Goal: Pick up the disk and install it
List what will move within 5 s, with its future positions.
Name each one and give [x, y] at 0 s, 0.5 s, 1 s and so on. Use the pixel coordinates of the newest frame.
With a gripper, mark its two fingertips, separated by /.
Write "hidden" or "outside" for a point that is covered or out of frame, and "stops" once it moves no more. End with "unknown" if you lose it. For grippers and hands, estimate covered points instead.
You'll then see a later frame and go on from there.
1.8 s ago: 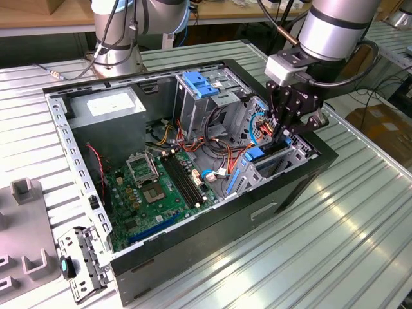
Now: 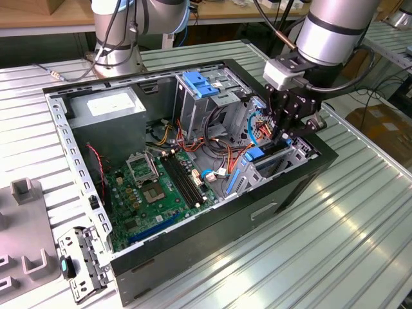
gripper: [277, 139]/[279, 141] [277, 134]/[282, 139] [279, 136]/[281, 138] [279, 136]/[280, 136] [279, 136]/[279, 136] [279, 136]/[279, 136] [279, 136]/[279, 136] [278, 137]/[279, 137] [277, 137]/[278, 137] [277, 134]/[277, 134] [278, 132]/[278, 132]

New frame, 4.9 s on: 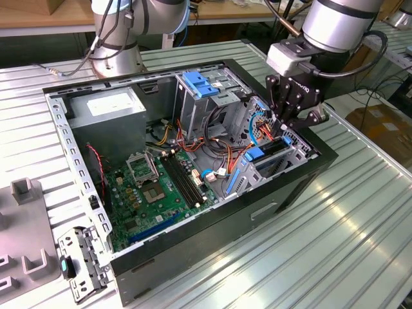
gripper: [277, 133]/[278, 133] [282, 124]/[283, 124] [281, 123]/[281, 124] [281, 120]/[281, 120] [280, 115]/[280, 115] [274, 109]/[274, 109] [271, 107]/[272, 107] [269, 106]/[271, 108] [269, 108]/[275, 112] [269, 110]/[274, 113] [268, 112]/[273, 116]

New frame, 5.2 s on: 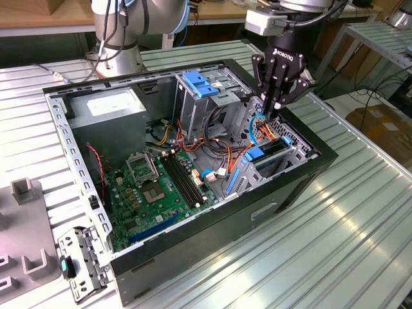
gripper: [268, 114]/[273, 117] [270, 119]/[273, 121] [270, 122]/[273, 123] [269, 123]/[271, 125] [272, 127]/[274, 129] [271, 130]/[273, 132] [269, 132]/[271, 133] [269, 132]/[271, 133] [268, 131]/[270, 132] [268, 133]/[271, 135] [270, 135]/[272, 137]

